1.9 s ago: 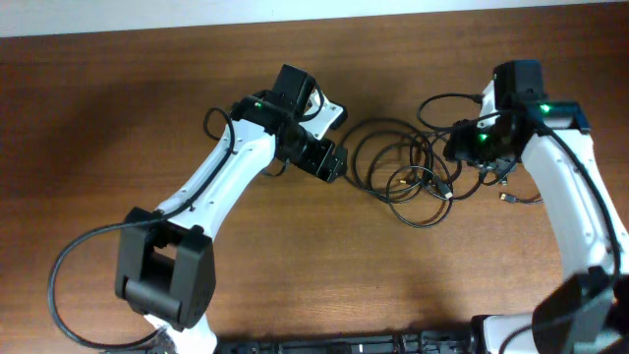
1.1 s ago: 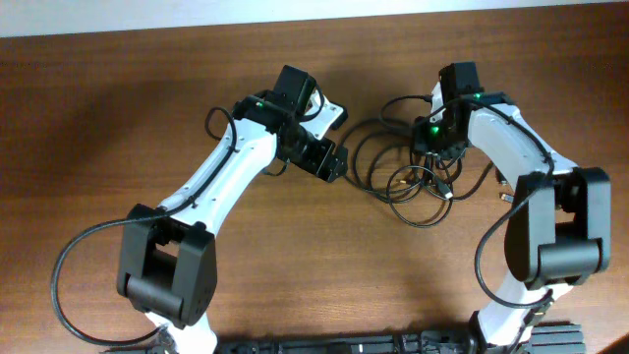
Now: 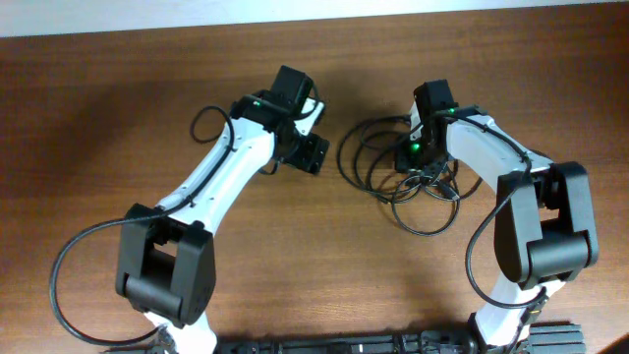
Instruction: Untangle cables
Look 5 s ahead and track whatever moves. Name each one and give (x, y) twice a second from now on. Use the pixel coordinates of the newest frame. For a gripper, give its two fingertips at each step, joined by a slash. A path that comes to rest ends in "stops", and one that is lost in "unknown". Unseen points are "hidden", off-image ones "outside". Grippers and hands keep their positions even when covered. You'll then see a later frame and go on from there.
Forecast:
thin black cable: (455, 196) (429, 143) (449, 160) (470, 178) (491, 196) (491, 196) (491, 196) (510, 192) (540, 187) (570, 181) (576, 217)
black cable with large plugs: (409, 171) (405, 157) (404, 160) (402, 163) stops
thick coiled black cable: (381, 159) (363, 146) (363, 150) (364, 154) stops
robot's left gripper: (285, 151)/(320, 161) (252, 152)/(289, 155) stops
robot's right gripper: (397, 166)/(405, 167) (377, 91)/(377, 91) (482, 18)/(483, 18) (591, 85)/(607, 89) (520, 115)/(552, 136) (409, 147)/(433, 155) (395, 151)/(414, 158) (393, 159)/(406, 165) (398, 129)/(399, 129) (599, 95)/(600, 95) (600, 101)/(627, 135)

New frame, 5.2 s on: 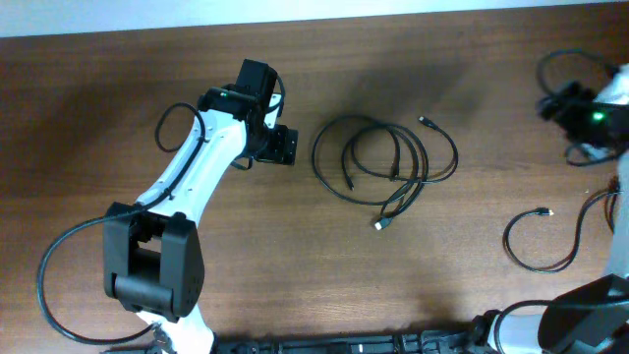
black cable with large plugs: (406, 165) (406, 165) (421, 152) (435, 139) (450, 126) (511, 150) (559, 170) stops
thick coiled black cable: (365, 158) (365, 158) (365, 158) (365, 158) (365, 158) (365, 158) (365, 158) (365, 158) (365, 158) (350, 168) (355, 157)
robot's left gripper: (251, 153)/(291, 156) (250, 153)/(293, 156) (251, 152)/(293, 155) (251, 152)/(293, 155) (251, 152)/(293, 155) (251, 152)/(293, 155) (250, 152)/(293, 155) (201, 161)/(246, 147) (186, 165)/(229, 148) stops
robot's right gripper: (534, 104)/(564, 130) (404, 174)/(440, 181) (388, 184)/(408, 189) (401, 56)/(402, 56) outside outside (590, 75)/(623, 100) (395, 136)/(428, 134) (329, 181)/(354, 168) (308, 198)/(327, 188) (312, 206)/(312, 205)

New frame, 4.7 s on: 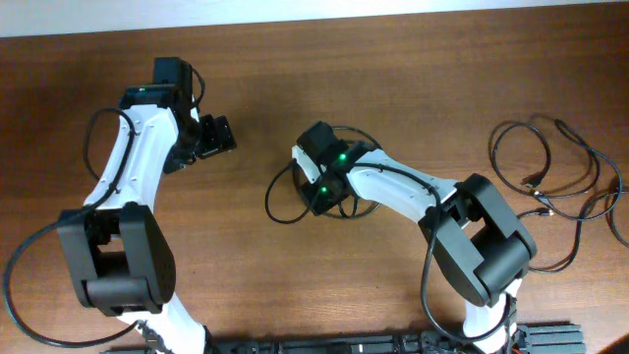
thick coiled black cable: (340, 174) (365, 146) (558, 123) (575, 164) stops
robot's left gripper: (186, 165)/(229, 147) (186, 165)/(229, 147) (186, 165)/(229, 147) (186, 165)/(229, 147) (225, 156)/(270, 149) (212, 192)/(260, 187) (196, 186)/(246, 181) (189, 195)/(241, 190) stops
robot's right gripper: (307, 205)/(317, 199) (326, 201)/(326, 201) (626, 73)/(627, 73) (568, 75)/(619, 102) (438, 105)/(488, 105) (402, 171)/(449, 165) (421, 186)/(473, 176) (432, 193)/(487, 182) (451, 189)/(508, 181) (466, 197)/(524, 193) (462, 180)/(520, 174)

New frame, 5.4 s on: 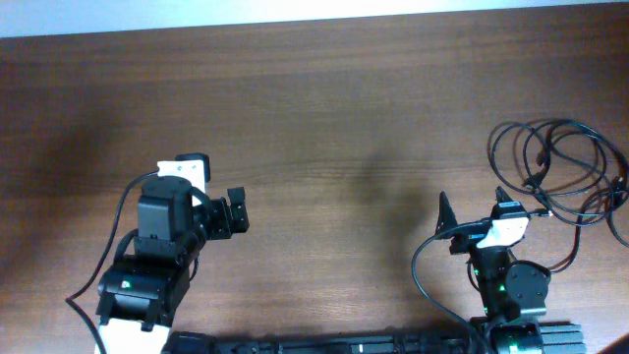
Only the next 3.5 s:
robot's left gripper: (189, 195)/(241, 191) (189, 195)/(241, 191) (188, 195)/(240, 191) (182, 188)/(233, 191) (179, 199)/(233, 205) (184, 204)/(236, 210) stops

